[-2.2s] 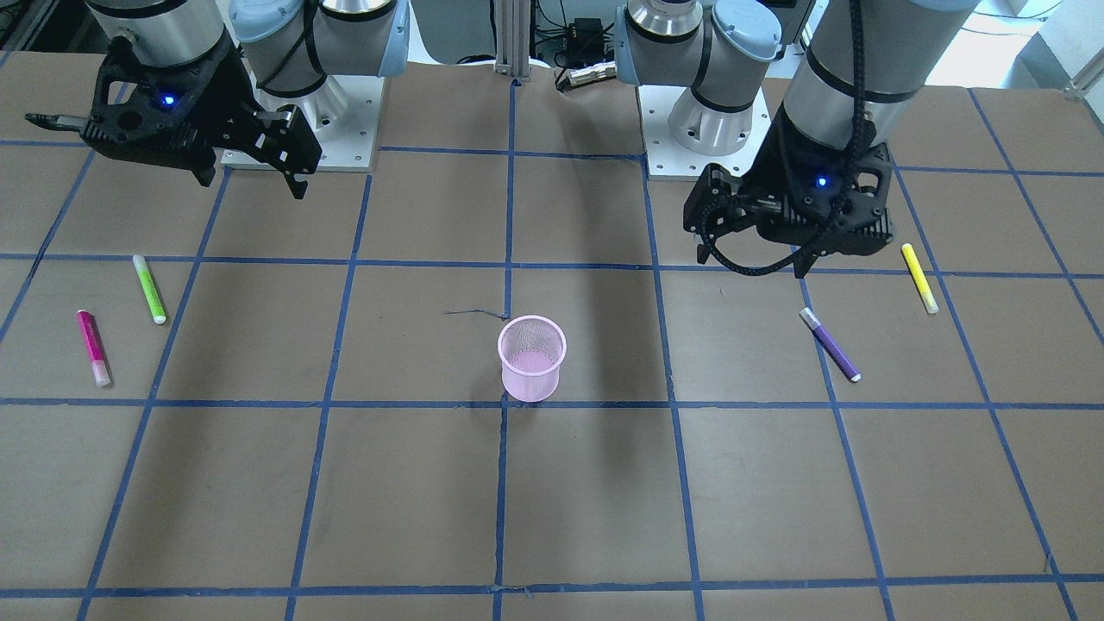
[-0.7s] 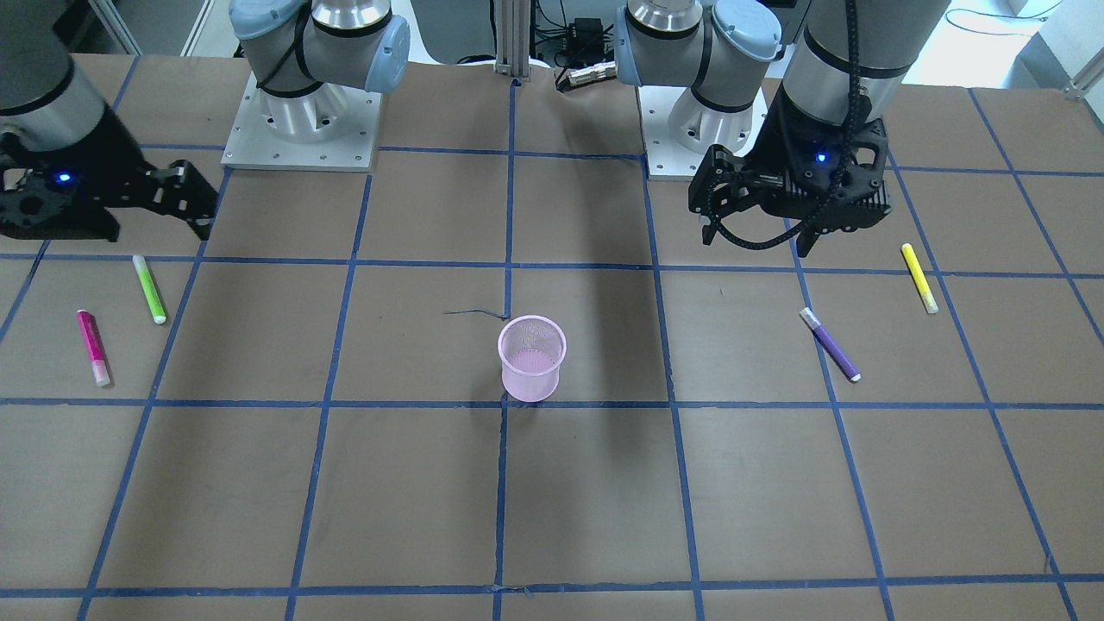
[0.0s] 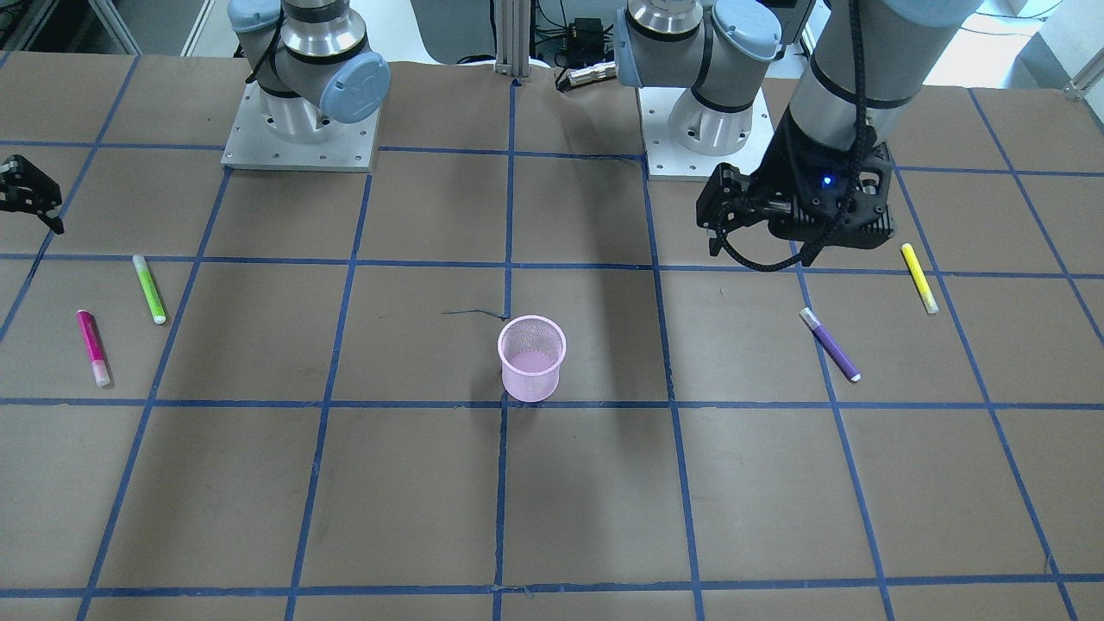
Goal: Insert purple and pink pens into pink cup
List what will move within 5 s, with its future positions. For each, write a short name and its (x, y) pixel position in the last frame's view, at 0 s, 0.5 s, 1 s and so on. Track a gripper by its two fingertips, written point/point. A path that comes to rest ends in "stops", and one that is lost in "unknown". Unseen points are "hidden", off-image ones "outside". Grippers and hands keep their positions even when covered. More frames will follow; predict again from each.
pink pen: (93, 347) (93, 347) (93, 347) (93, 347) (93, 347) (93, 345) (92, 344) (95, 345) (129, 366) (164, 386) (262, 360)
robot's left gripper: (801, 262)/(719, 253) (871, 304)/(804, 310) (893, 331)/(837, 344) (878, 339)/(826, 351) (873, 348)/(823, 361) (875, 348)/(828, 364) (871, 352)/(827, 368) (865, 359)/(829, 371) (848, 367)/(836, 371) (858, 375)/(849, 378) (860, 373)/(850, 376)
robot's right gripper: (58, 232)/outside (57, 264)/outside (72, 283)/(10, 319) (90, 298)/(31, 332) (95, 303)/(53, 327) (95, 309)/(66, 326) (99, 310)/(72, 325) (80, 310)/(69, 317) (50, 325)/(37, 332) (118, 344)/(104, 353) (208, 322)/(198, 333)

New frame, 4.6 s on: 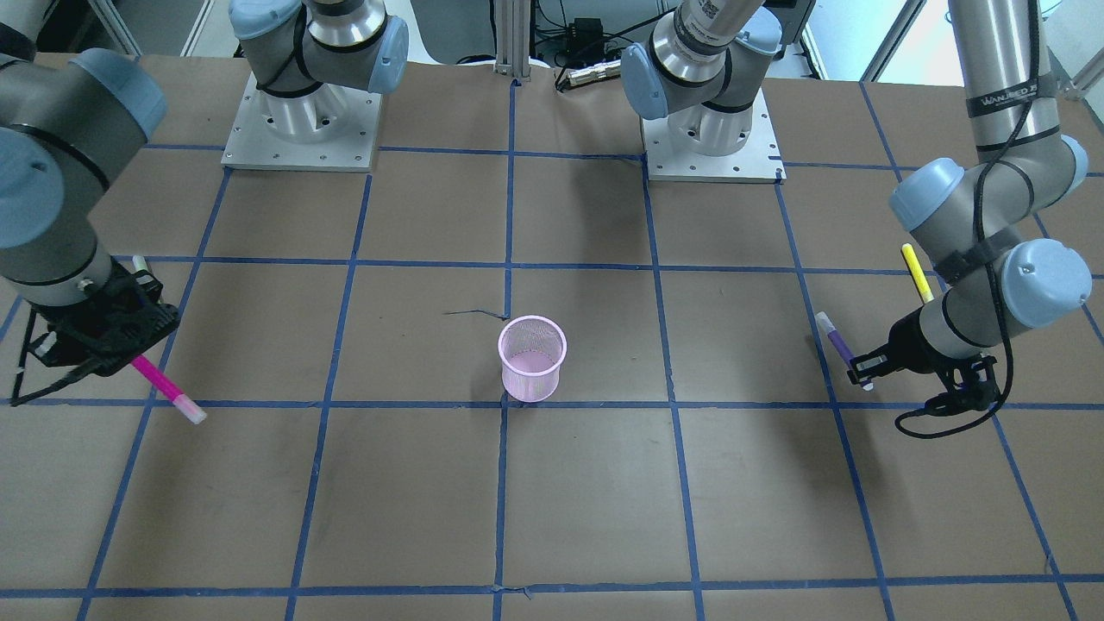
pink pen: (167, 388) (272, 357) (377, 332) (481, 311) (510, 310) (520, 322) (521, 340) (528, 347) stops
purple pen: (844, 350) (840, 345) (836, 340) (832, 335) (827, 335) (821, 335) (815, 334) (806, 334) (726, 337) (612, 331) (562, 312)
robot's left gripper: (859, 375)/(850, 378) (859, 373)/(849, 376) (853, 366)/(842, 368) (848, 362)/(837, 364) (845, 362)/(834, 364) (831, 362)/(819, 363) (829, 362)/(818, 363) (825, 359)/(813, 360) (738, 371)/(725, 370) (602, 353)/(587, 351) (558, 336)/(544, 332)
robot's right gripper: (129, 343)/(116, 353) (219, 319)/(209, 330) (334, 296)/(328, 305) (424, 281)/(422, 291) (466, 279)/(465, 289) (470, 284)/(469, 294) (477, 281)/(474, 306) (437, 269)/(414, 323) (302, 279)/(219, 317) (294, 298)/(204, 306) (273, 293)/(184, 291)

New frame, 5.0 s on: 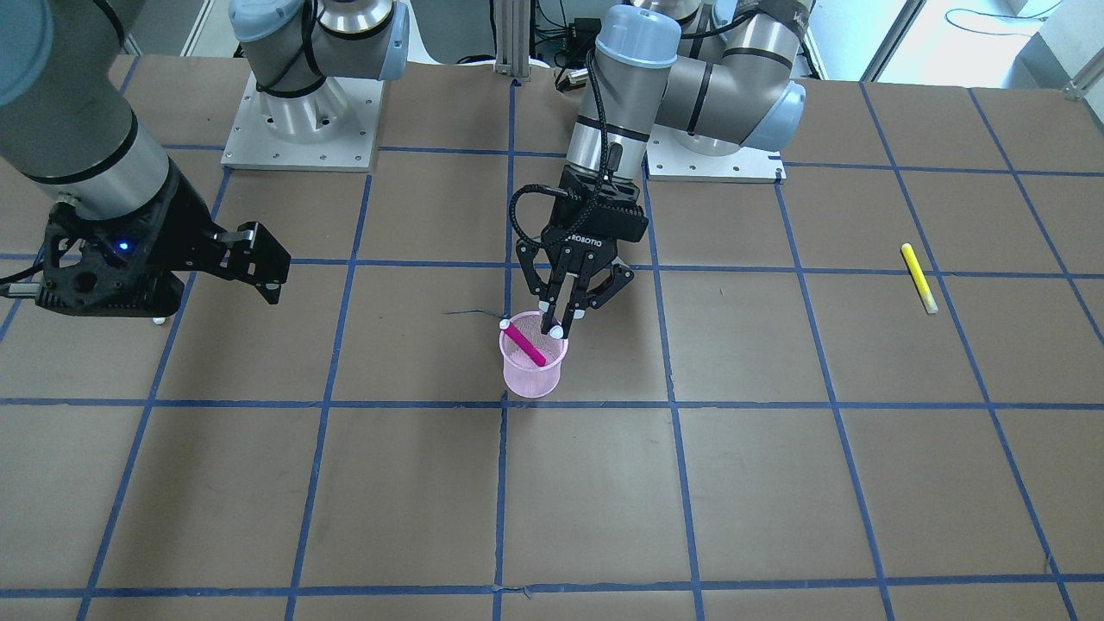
purple pen: (562, 312) (552, 312) (544, 318) (541, 336) (539, 353) stops
robot's left gripper: (558, 336)/(544, 333) (543, 331)/(530, 327) (539, 340)/(526, 337) (542, 351)/(529, 348) (557, 361)/(529, 354) (568, 369)/(527, 360) (626, 385)/(570, 381) (735, 326)/(654, 327) (785, 272)/(700, 268) (800, 250)/(715, 245) (806, 242)/(721, 235)
robot's right gripper: (273, 295)/(185, 294) (280, 251)/(194, 244) (280, 238)/(196, 230) (293, 225)/(209, 216) (299, 223)/(215, 214) (299, 224)/(215, 214) (304, 226)/(222, 216) stops

